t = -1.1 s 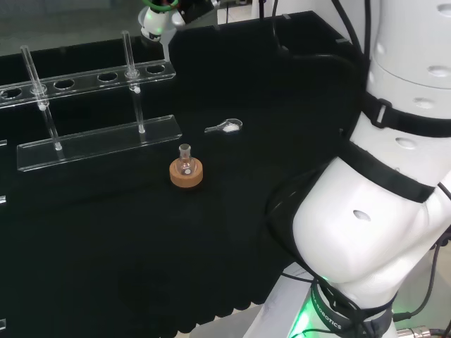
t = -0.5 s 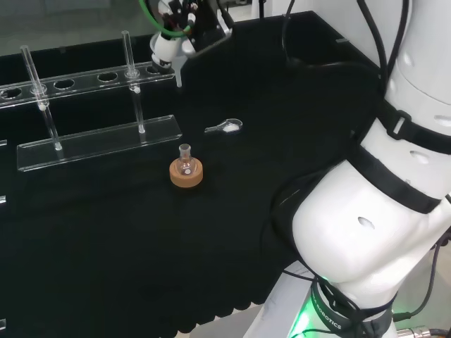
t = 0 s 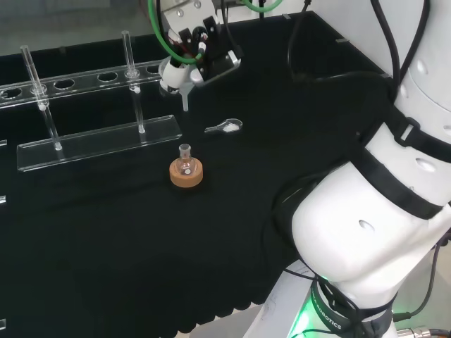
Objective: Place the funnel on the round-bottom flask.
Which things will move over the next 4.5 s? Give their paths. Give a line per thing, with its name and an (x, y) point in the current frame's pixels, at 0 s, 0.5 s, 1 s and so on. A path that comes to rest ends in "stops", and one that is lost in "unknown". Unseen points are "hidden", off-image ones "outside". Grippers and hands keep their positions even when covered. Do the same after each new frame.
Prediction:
translucent plastic funnel: (182, 80) (180, 95) (182, 112) (182, 118) (183, 124) (183, 127) (183, 131) (185, 134) stops
robot's hand: (185, 74) (183, 92) (184, 108) (183, 105) (185, 119) (185, 125) (183, 128) (177, 128) (168, 114) (167, 84)

